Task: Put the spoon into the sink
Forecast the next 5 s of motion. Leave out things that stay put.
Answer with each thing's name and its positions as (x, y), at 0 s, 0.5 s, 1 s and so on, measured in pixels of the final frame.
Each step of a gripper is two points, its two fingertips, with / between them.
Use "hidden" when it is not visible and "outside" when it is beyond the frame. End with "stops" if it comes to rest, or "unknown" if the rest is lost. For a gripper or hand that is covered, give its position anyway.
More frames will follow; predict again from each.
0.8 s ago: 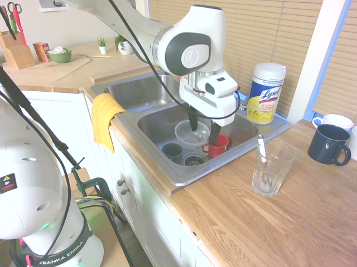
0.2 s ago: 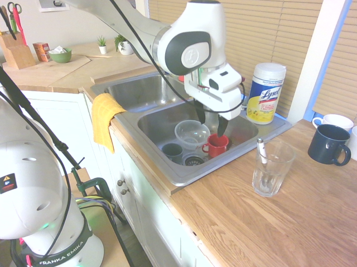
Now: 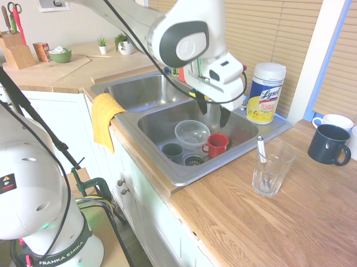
gripper: (223, 125)/(206, 113) (232, 110)/(214, 96) (251, 120)/(228, 108) (262, 110)/(235, 98) (272, 112)/(243, 100) (273, 128)/(244, 112) (265, 140)/(237, 123) (264, 143)/(237, 125) (270, 143)/(242, 124) (269, 145)/(252, 133) (266, 141)/(260, 136)

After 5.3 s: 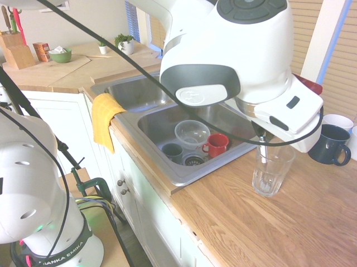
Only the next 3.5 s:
white-handled spoon: (264, 163) (267, 140) (255, 92) (207, 82) (208, 121) (217, 145) (219, 157) hidden
gripper: (266, 137)/(265, 137) (276, 117)/(275, 117) (272, 64)/(272, 64) (207, 56)/(207, 56) (208, 103)/(208, 103) (218, 128)/(218, 128) (221, 141)/(221, 141) (224, 137)/(221, 137)

